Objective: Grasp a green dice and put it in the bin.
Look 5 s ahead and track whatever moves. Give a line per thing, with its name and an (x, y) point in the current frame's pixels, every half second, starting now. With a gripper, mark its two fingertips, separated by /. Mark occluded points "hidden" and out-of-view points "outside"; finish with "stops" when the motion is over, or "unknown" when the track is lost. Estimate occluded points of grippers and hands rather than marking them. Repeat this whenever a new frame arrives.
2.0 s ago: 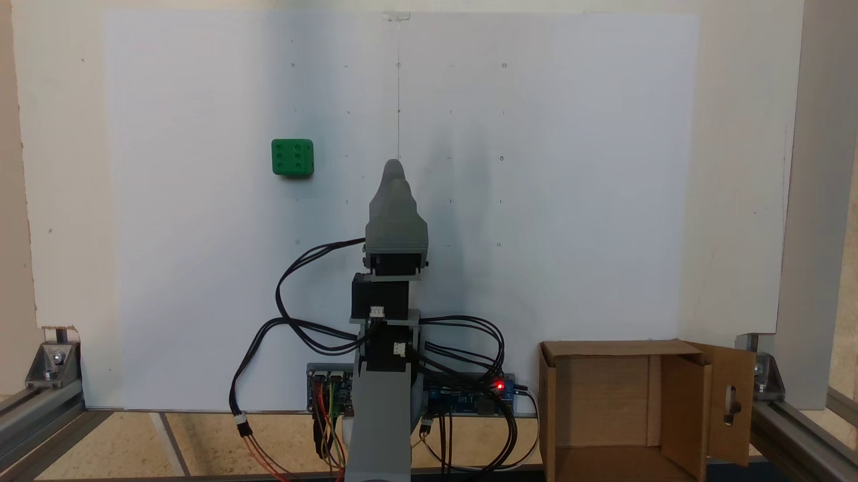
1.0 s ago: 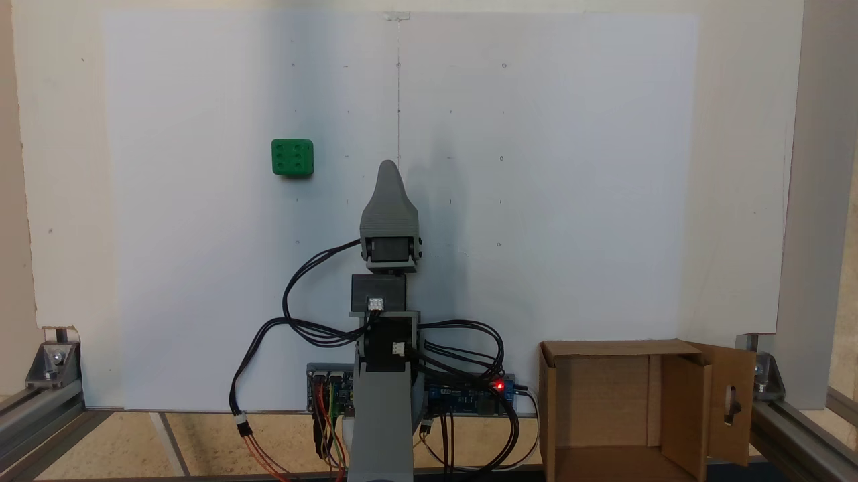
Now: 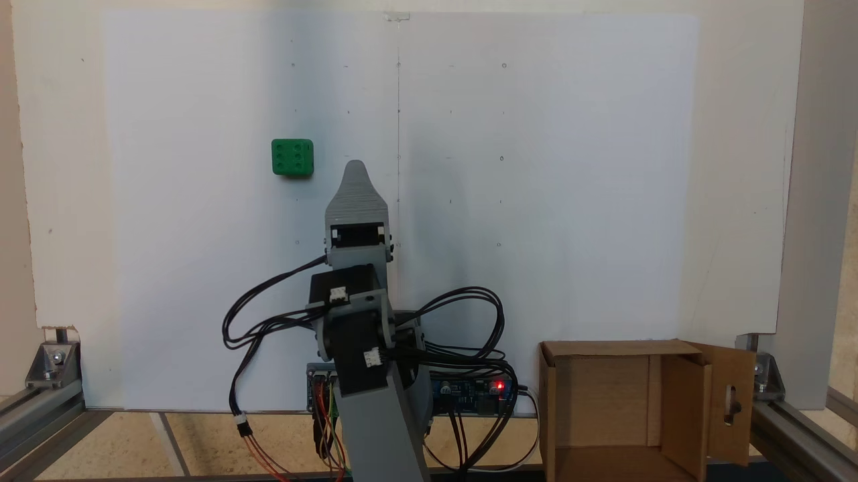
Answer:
gripper: (351, 160)/(352, 207) (294, 192)/(299, 252) (273, 169)/(273, 228) (276, 148)/(272, 208) (266, 136)/(265, 194) (266, 121)/(264, 178) (271, 115)/(267, 171) (280, 117)/(275, 170) (297, 126)/(290, 178) (301, 132)/(294, 181) (300, 139)/(295, 171)

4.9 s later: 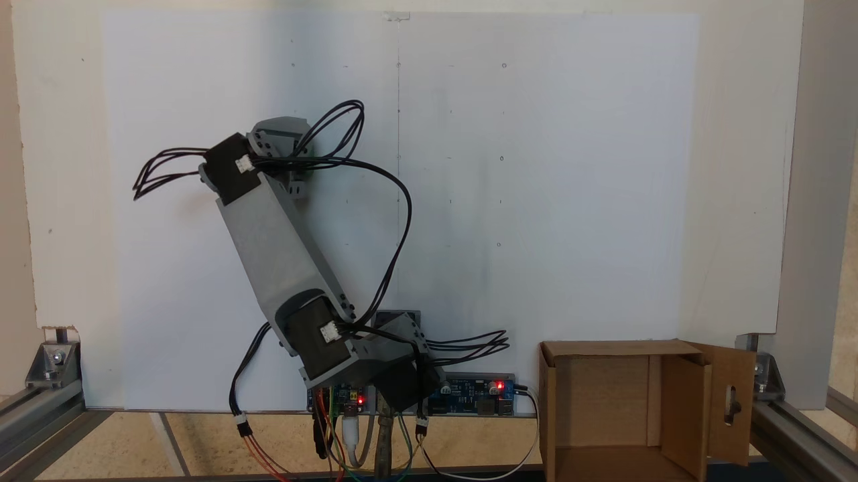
green dice: (292, 158) (294, 161) hidden hidden (610, 280) (593, 398) (607, 419) (630, 409) (617, 391) stops
gripper: (301, 133)/(295, 171) (302, 144)/(297, 168) (254, 127)/(251, 157) (351, 103)/(336, 131) (613, 229)/(582, 241) (638, 455)/(607, 453) (618, 401)/(591, 401) (665, 409)/(637, 408) (768, 436)/(703, 418) (696, 147)/(635, 162) (346, 59)/(350, 102)

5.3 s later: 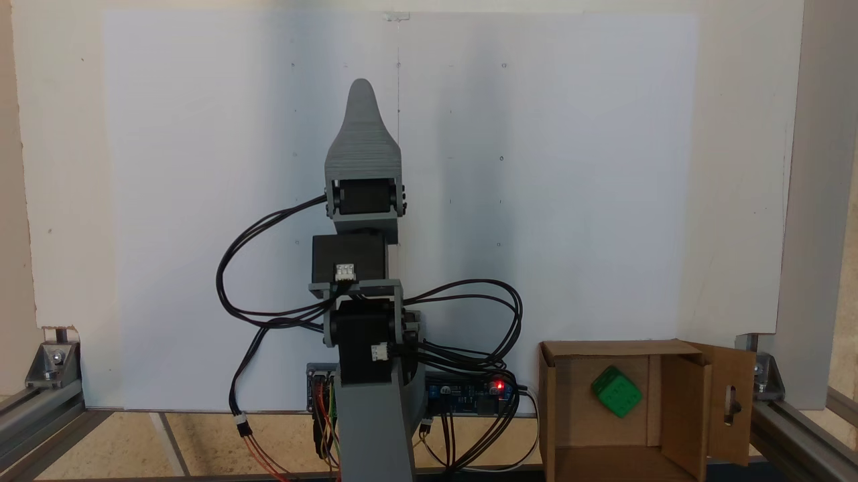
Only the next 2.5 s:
gripper: (358, 79)/(359, 114) (375, 131)/(374, 156) (374, 164)/(373, 166) (371, 206)/(369, 183) (384, 206)/(382, 183) (385, 206)/(383, 183)

